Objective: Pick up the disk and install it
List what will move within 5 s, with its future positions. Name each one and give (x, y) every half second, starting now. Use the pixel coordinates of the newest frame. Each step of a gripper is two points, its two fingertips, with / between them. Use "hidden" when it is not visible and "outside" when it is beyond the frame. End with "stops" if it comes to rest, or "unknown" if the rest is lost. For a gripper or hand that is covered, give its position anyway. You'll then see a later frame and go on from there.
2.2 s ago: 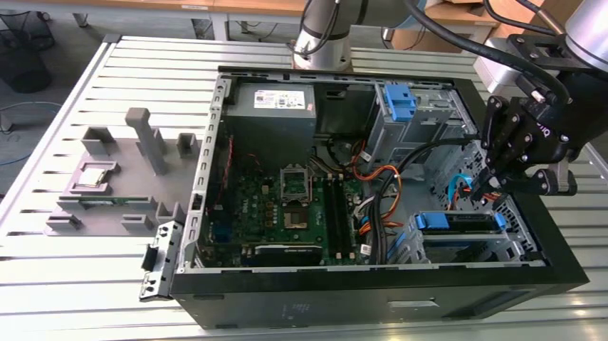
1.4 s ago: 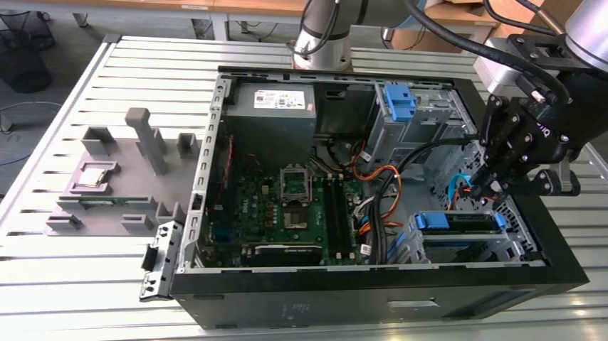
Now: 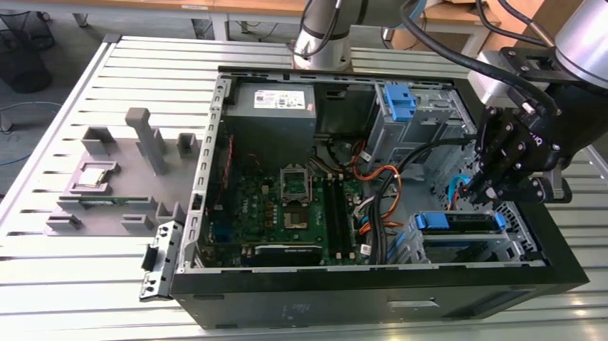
black robot gripper: (465, 189)/(468, 199) (466, 189)/(468, 198) (466, 190)/(468, 198) (466, 191)/(468, 197) (465, 191)/(467, 197) (463, 193)/(465, 199) (462, 196)/(464, 201) (461, 198)/(463, 204) (460, 200)/(462, 206) stops

